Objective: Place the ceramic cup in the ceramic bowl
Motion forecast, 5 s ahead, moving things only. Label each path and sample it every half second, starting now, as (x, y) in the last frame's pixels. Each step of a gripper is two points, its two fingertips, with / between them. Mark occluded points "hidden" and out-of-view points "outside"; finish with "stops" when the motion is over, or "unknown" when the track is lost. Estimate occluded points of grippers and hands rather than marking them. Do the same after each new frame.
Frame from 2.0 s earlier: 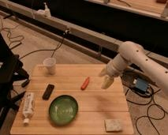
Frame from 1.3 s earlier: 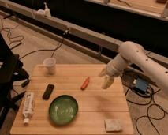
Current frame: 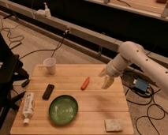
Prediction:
robot's right gripper: (102, 88)/(99, 75) (95, 84)/(92, 72) (84, 76)/(81, 65) (75, 70)/(73, 58) (64, 70)/(63, 57) (65, 69)/(64, 57) (66, 67)/(66, 55) (61, 67)/(60, 55) (54, 68)/(53, 56) (55, 68)/(53, 56) (55, 69)/(52, 58)

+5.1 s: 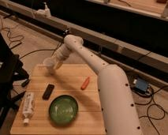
translucent white cup: (50, 66) (50, 66) (50, 66) (51, 66) (50, 66) (50, 63) (55, 58) (61, 64) (68, 74) (71, 79) (71, 80)
robot's right gripper: (54, 69)/(51, 58) (51, 69)/(48, 58) (50, 72)/(47, 62) (50, 73)/(48, 66) (49, 68)/(49, 67) (51, 64)/(51, 63) (56, 60)/(56, 59) (61, 65)/(61, 64) (68, 76)/(68, 75) (73, 84)/(73, 82) (73, 84)/(73, 82)

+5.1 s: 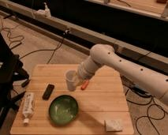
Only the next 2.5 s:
translucent white cup: (71, 80) (63, 81) (61, 92) (62, 99) (64, 100) (65, 100)
robot's right gripper: (73, 84)/(73, 82) (66, 86)/(65, 85) (63, 96)/(63, 95) (64, 103)/(63, 102) (66, 110)/(64, 99) (69, 113)/(65, 94)

